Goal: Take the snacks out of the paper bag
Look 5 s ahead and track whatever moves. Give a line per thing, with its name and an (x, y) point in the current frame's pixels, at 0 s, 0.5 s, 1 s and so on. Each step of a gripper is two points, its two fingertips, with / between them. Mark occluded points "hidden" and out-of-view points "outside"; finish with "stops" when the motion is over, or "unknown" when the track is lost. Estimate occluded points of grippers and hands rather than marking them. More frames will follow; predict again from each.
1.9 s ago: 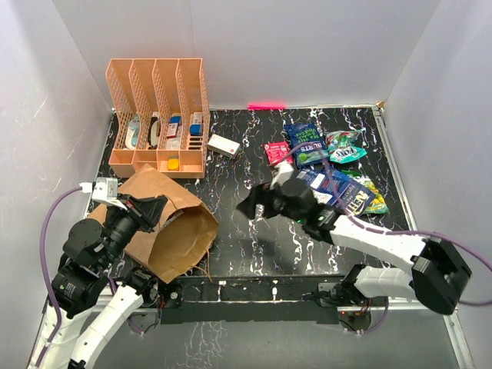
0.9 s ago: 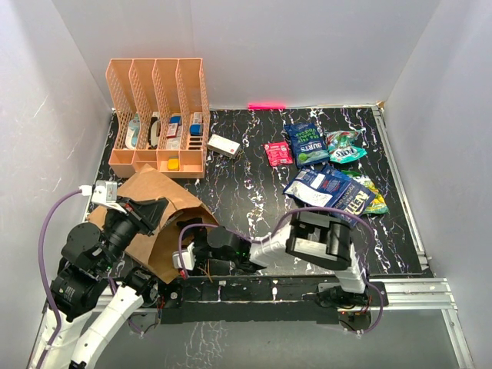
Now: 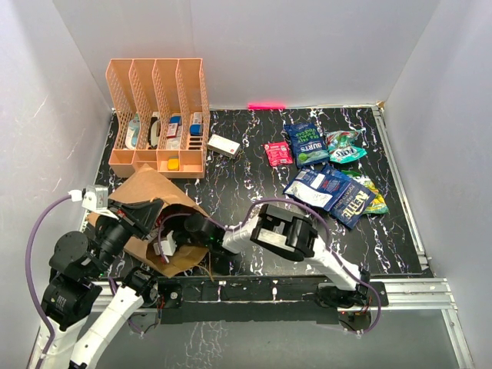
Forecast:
brown paper bag: (152, 221) (173, 228) (174, 226) (166, 220) (164, 218) (163, 218) (160, 219) (159, 219) (159, 219) (157, 217) (161, 215)
green and white chip bag: hidden (179, 232) (188, 234) (216, 225) (246, 195) (293, 144) (280, 161) (270, 190) (272, 200) stops
robot's left gripper: (160, 199)/(162, 200) (161, 196)/(163, 197) (167, 188)/(169, 188) (166, 186)/(168, 186) (162, 188)/(164, 188) (162, 189)/(164, 189) (158, 191)/(160, 190) (161, 190)/(163, 190) (153, 198)/(155, 197) (136, 196)/(139, 195) (156, 183)/(158, 182)
robot's right gripper: (163, 223)/(163, 220) (187, 225)/(187, 224) (196, 229)/(196, 228) (229, 218)/(230, 216) (259, 196)/(260, 195) (317, 148)/(319, 148) (294, 143)/(295, 144) (276, 181)/(277, 182) (281, 194)/(295, 199) (281, 183)/(301, 185) (281, 190)/(302, 190)

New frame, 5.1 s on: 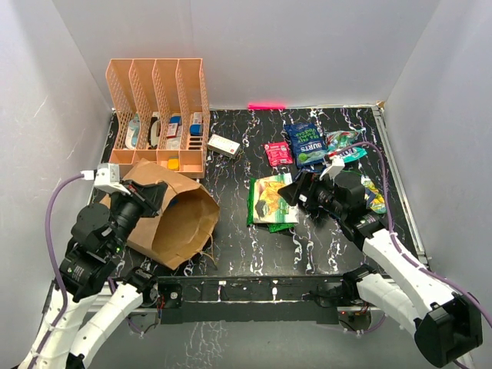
brown paper bag: (164, 214) (161, 215) (174, 221) (168, 227) (162, 229) (159, 225) (158, 222) (173, 216) (186, 214) (173, 217) (164, 215)
small blue snack bar: (169, 201) (168, 201) hidden hidden hidden hidden hidden hidden hidden (189, 227) (220, 215)
robot's left gripper: (163, 183)/(165, 183) (165, 187)/(167, 187) (188, 190)/(190, 191) (184, 205)/(185, 206) (176, 207)/(177, 208) (173, 208)/(174, 209) (172, 209)/(174, 210) (170, 207)/(172, 208) (163, 200)/(165, 200) (159, 200)/(161, 200) (150, 198)/(152, 198)
robot's right gripper: (279, 190)/(299, 190) (230, 224)/(248, 214) (218, 243)/(236, 222) (218, 258)/(224, 227) (186, 250)/(181, 228) (171, 230)/(168, 210) (162, 221)/(161, 207) (170, 196)/(170, 195) (187, 221)/(187, 219) (203, 235)/(203, 233) (235, 228)/(236, 226)

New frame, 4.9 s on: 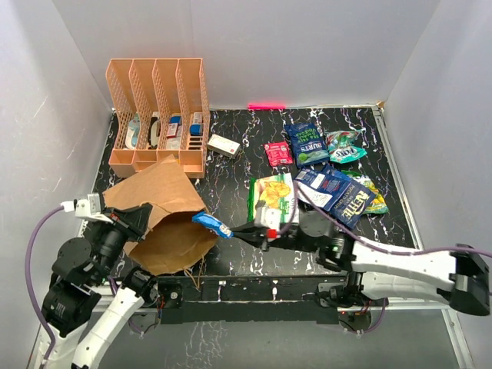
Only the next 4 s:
brown paper bag: (161, 215) (180, 208) (189, 196) (173, 205) (157, 198) (153, 198) stops
small blue snack bar: (212, 224) (262, 172) (285, 171) (263, 188) (246, 192) (238, 203) stops
robot's left gripper: (148, 203)/(150, 203) (177, 156)/(179, 155) (176, 144)/(178, 143) (132, 163)/(135, 162) (103, 177)/(132, 164) (91, 153)/(129, 144) (115, 124)/(158, 135) (116, 116)/(161, 131) (109, 120)/(154, 131)
robot's right gripper: (228, 233)/(228, 231) (272, 184)/(274, 183) (287, 183)/(288, 182) (262, 200)/(263, 199) (245, 202)/(246, 201) (234, 218)/(243, 208) (249, 177)/(274, 163) (324, 126)/(357, 121) (328, 121)/(366, 117)

